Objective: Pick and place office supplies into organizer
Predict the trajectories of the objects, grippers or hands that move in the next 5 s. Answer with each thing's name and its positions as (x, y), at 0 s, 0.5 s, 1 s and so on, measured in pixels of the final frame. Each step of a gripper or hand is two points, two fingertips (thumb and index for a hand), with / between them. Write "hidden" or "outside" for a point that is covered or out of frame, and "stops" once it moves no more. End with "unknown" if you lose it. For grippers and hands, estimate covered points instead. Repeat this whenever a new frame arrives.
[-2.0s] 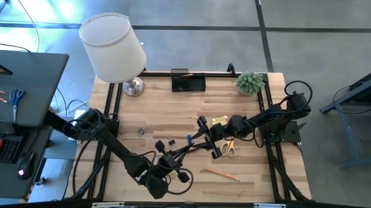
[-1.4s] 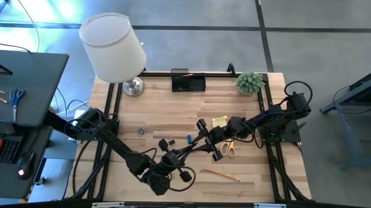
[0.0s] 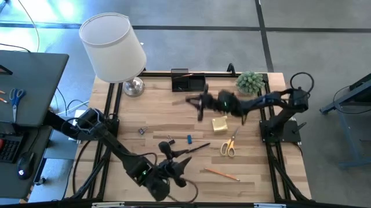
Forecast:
slim dark pen: (182, 102) (184, 74) (184, 72) (182, 76) (182, 77) stops
robot's left gripper: (189, 149)/(192, 155) (193, 157)/(194, 162) (206, 167)/(206, 170) (195, 148)/(195, 150) (183, 129)/(182, 130) (181, 128)/(180, 130) (175, 126)/(175, 127) (176, 128)/(176, 128) (176, 128)/(176, 129) (172, 130)/(172, 131) (171, 131)/(171, 131)
robot's right gripper: (185, 101)/(185, 99) (188, 67)/(188, 65) (187, 68)/(188, 67) (188, 70)/(188, 69) (188, 72)/(189, 70) (183, 77)/(185, 71) (191, 113)/(190, 108) (188, 126)/(190, 121) (183, 137)/(185, 132) (188, 140)/(191, 136) (186, 142)/(189, 138)

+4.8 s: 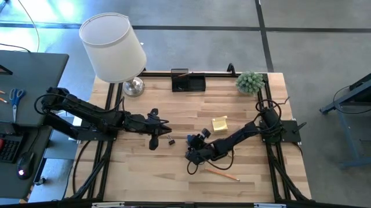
small blue eraser: (190, 139) (190, 139) (189, 139) (190, 138) (192, 137) (193, 136) (192, 136) (196, 119) (188, 100) (185, 83) (177, 81)
robot's right gripper: (186, 141)/(189, 137) (187, 142)/(190, 137) (191, 140)/(192, 139) (193, 140)/(194, 138) (194, 139)/(196, 135) (195, 137)/(197, 134) (194, 138)/(196, 135) (197, 123)/(199, 121) (187, 102)/(187, 99) (188, 82)/(189, 80) (178, 83)/(179, 81)

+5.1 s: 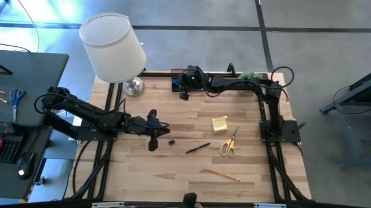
small blue eraser: (176, 81) (177, 80) hidden hidden (183, 88) stops
operator's hand: (195, 207)/(197, 203) (194, 203)/(197, 196) (196, 203)/(200, 196) (199, 206)/(201, 200) outside outside outside outside outside outside outside
robot's left gripper: (170, 131)/(170, 132) (170, 133)/(170, 134) (170, 132)/(170, 133) (169, 134)/(169, 134) (169, 135)/(169, 136) (169, 135)/(169, 136) (168, 133)/(168, 134) (164, 144)/(164, 145) (167, 145)/(166, 148) (173, 145)/(172, 149) (179, 146)/(179, 150)
robot's right gripper: (176, 83)/(177, 81) (179, 82)/(179, 80) (181, 84)/(182, 80) (181, 93)/(183, 86) (180, 127)/(181, 120) (169, 140)/(170, 136) (170, 140)/(174, 132) (178, 150)/(180, 142) (191, 154)/(192, 149) (198, 148)/(198, 144) (207, 146)/(207, 142)

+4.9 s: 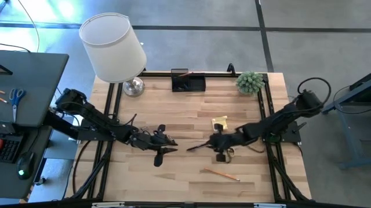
black pen: (199, 146) (199, 146) (199, 146) (198, 145) (196, 140) (192, 115) (189, 78) (187, 69) (186, 68) (184, 70) (183, 71)
robot's left gripper: (178, 146)/(178, 150) (183, 145)/(183, 149) (182, 145)/(182, 149) (183, 145)/(183, 149) (182, 146)/(182, 150) (172, 142)/(172, 146) (170, 142)/(170, 146) (170, 138)/(170, 142) stops
robot's right gripper: (206, 146)/(206, 143) (209, 144)/(209, 141) (207, 146)/(207, 141) (207, 145)/(208, 141) (207, 142)/(207, 142) (200, 117)/(201, 116) (196, 71)/(196, 70) (194, 69)/(194, 68) (193, 69)/(193, 68) (195, 73)/(195, 72) (192, 75)/(193, 71)

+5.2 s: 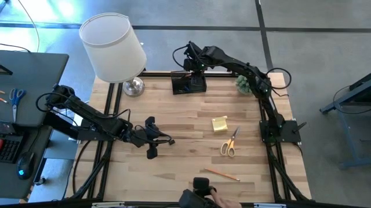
operator's hand: (206, 197)/(212, 190) (203, 205)/(207, 200) (198, 206)/(201, 201) outside outside outside outside (194, 207)/(197, 203) (192, 206)/(195, 201) (194, 205)/(197, 200) (187, 202)/(190, 197)
robot's right gripper: (193, 76)/(194, 71) (191, 96)/(191, 92) (183, 90)/(184, 86) (183, 91)/(184, 87) (177, 101)/(178, 98) (177, 104)/(177, 100) (176, 100)/(176, 98) (181, 94)/(181, 94) (182, 91)/(182, 91) (183, 87)/(183, 87) (175, 83)/(175, 83)

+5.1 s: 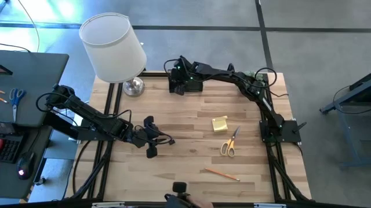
robot's left gripper: (166, 135)/(166, 139) (166, 135)/(166, 139) (165, 135)/(166, 139) (165, 135)/(166, 139) (165, 135)/(166, 139) (165, 135)/(166, 139) (165, 138)/(165, 141) (167, 136)/(168, 140) (171, 140)/(172, 143) (175, 143)/(175, 147) (178, 143)/(177, 147)
robot's right gripper: (174, 82)/(174, 82) (173, 80)/(173, 80) (173, 79)/(173, 79) (173, 79)/(173, 79) (179, 85)/(179, 85) (192, 101)/(192, 101) (202, 106)/(202, 106) (215, 122)/(215, 122) (222, 139)/(222, 139) (227, 151)/(227, 151) (226, 162)/(226, 161)

